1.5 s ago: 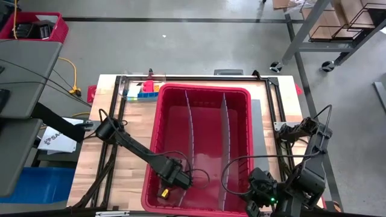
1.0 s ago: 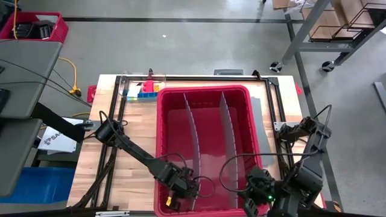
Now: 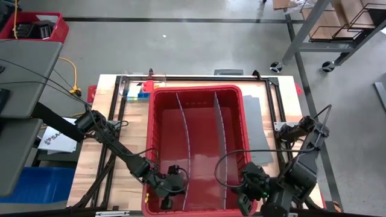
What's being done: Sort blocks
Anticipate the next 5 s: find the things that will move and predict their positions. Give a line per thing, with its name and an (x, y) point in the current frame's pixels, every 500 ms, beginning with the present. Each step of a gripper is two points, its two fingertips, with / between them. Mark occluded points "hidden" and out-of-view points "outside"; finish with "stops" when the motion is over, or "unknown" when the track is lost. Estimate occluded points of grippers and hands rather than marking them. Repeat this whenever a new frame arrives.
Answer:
robot's left gripper: (182, 194)/(182, 194) (174, 188)/(174, 188) (166, 174)/(166, 174) (157, 140)/(157, 140) (132, 139)/(132, 139) (127, 156)/(127, 156) (134, 167)/(134, 167) (142, 171)/(142, 171) (147, 172)/(147, 172) (153, 169)/(153, 169) (154, 168)/(154, 168)
robot's right gripper: (232, 191)/(232, 191) (229, 191)/(229, 191) (228, 188)/(228, 188) (222, 182)/(222, 182) (186, 184)/(186, 184) (184, 193)/(184, 193) (181, 186)/(181, 186) (188, 180)/(188, 180) (196, 188)/(196, 188) (196, 182)/(196, 182) (193, 191)/(193, 191)

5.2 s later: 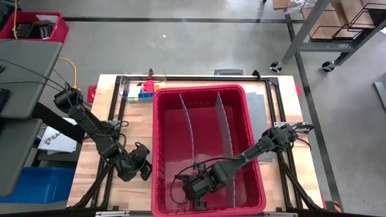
robot's left gripper: (154, 168)/(154, 168) (154, 167)/(154, 167) (153, 165)/(153, 165) (153, 164)/(153, 164) stops
robot's right gripper: (191, 192)/(191, 192) (189, 192)/(189, 192) (192, 192)/(192, 192) (197, 184)/(197, 184) (196, 178)/(196, 178) (185, 182)/(185, 182) (195, 174)/(195, 174) (190, 176)/(190, 176) (210, 168)/(210, 168) (193, 183)/(195, 181) (186, 190)/(193, 187)

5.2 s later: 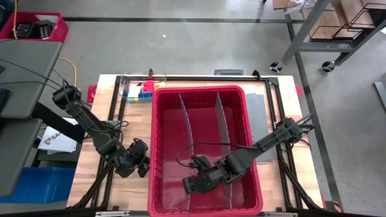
large red plastic bin: (203, 151) (203, 151) (204, 149) (206, 146) (207, 145) (208, 146) (209, 148) stops
robot's left gripper: (153, 162)/(153, 162) (157, 164)/(157, 164) (159, 154)/(159, 154) (158, 155)/(158, 155) (158, 154)/(158, 154) (158, 152)/(158, 152) (162, 148)/(162, 148) (165, 144)/(165, 144) (165, 144)/(165, 144) (164, 142)/(164, 142) (156, 123)/(156, 123)
robot's right gripper: (187, 189)/(194, 187) (188, 187)/(193, 187) (192, 182)/(192, 182) (189, 178)/(189, 178) (189, 178)/(189, 178) (192, 182)/(192, 182) (192, 185)/(192, 185) (194, 188)/(194, 188) (195, 189)/(198, 189) (200, 188)/(208, 184) (227, 150)/(228, 150)

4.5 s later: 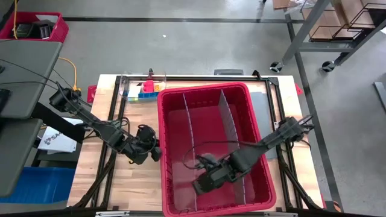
large red plastic bin: (211, 148) (211, 148) (211, 148) (211, 148) (208, 146) (203, 140) stops
long gray divider: (192, 150) (193, 150) (193, 150) (193, 150) (190, 147) (185, 139) stops
robot's left gripper: (164, 142)/(164, 142) (156, 123)/(156, 123) (158, 113)/(158, 113) (174, 103)/(174, 103) (167, 93)/(167, 93) (166, 76)/(166, 76) (161, 78)/(161, 78) (149, 109)/(149, 109) (141, 109)/(141, 109) (144, 104)/(144, 104) (142, 118)/(142, 118)
robot's right gripper: (200, 188)/(208, 184) (227, 150)/(228, 150) (214, 114)/(214, 114) (217, 116)/(217, 116) (233, 166)/(233, 166) (245, 196)/(245, 196) (239, 181)/(239, 181) (219, 109)/(219, 109) (244, 70)/(244, 70) (254, 97)/(254, 97) (256, 121)/(256, 121)

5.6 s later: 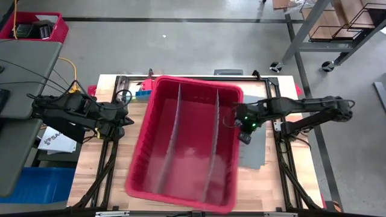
large red plastic bin: (189, 143) (183, 146) (189, 146) (197, 147) (200, 145) stops
long gray divider: (173, 139) (164, 140) (168, 142) (175, 144) (178, 143) stops
gray slotted divider sheet: (249, 131) (248, 135) (250, 136) (253, 136) (254, 130) (255, 127) stops
robot's left gripper: (134, 122)/(134, 122) (126, 115)/(126, 115) (145, 139)/(145, 139) (155, 143)/(155, 143) (153, 129)/(153, 129) (138, 110)/(138, 110) (146, 108)/(146, 108) (146, 104)/(146, 104) (144, 102)/(144, 102) (143, 102)/(143, 102) (146, 111)/(146, 111)
robot's right gripper: (237, 133)/(237, 133) (241, 128)/(241, 128) (247, 123)/(247, 123) (241, 105)/(241, 105) (251, 94)/(251, 94) (255, 109)/(255, 109) (239, 102)/(239, 102) (230, 101)/(230, 101) (229, 106)/(229, 106) (229, 110)/(229, 110) (235, 125)/(235, 125)

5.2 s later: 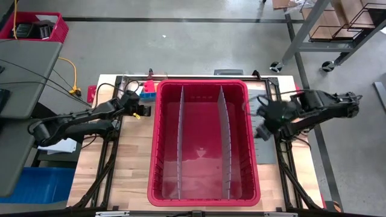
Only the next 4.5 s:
large red plastic bin: (203, 143) (203, 143) (203, 143) (192, 147) (182, 149) (183, 149) (176, 150) (171, 150) stops
long gray divider: (180, 142) (180, 142) (180, 142) (169, 146) (160, 146) (162, 146) (155, 148) (151, 150) stops
robot's left gripper: (148, 111)/(148, 111) (144, 102)/(144, 102) (147, 100)/(147, 100) (147, 99)/(147, 99) (144, 101)/(144, 101) (143, 93)/(143, 93) (135, 74)/(135, 74) (152, 79)/(152, 79) (181, 82)/(181, 82) (196, 99)/(196, 99)
robot's right gripper: (254, 139)/(254, 139) (263, 141)/(263, 141) (253, 142)/(253, 142) (241, 146)/(241, 146) (231, 149)/(231, 149) (233, 149)/(233, 149) (224, 138)/(224, 138) (247, 136)/(247, 136) (269, 155)/(269, 155) (259, 157)/(259, 157)

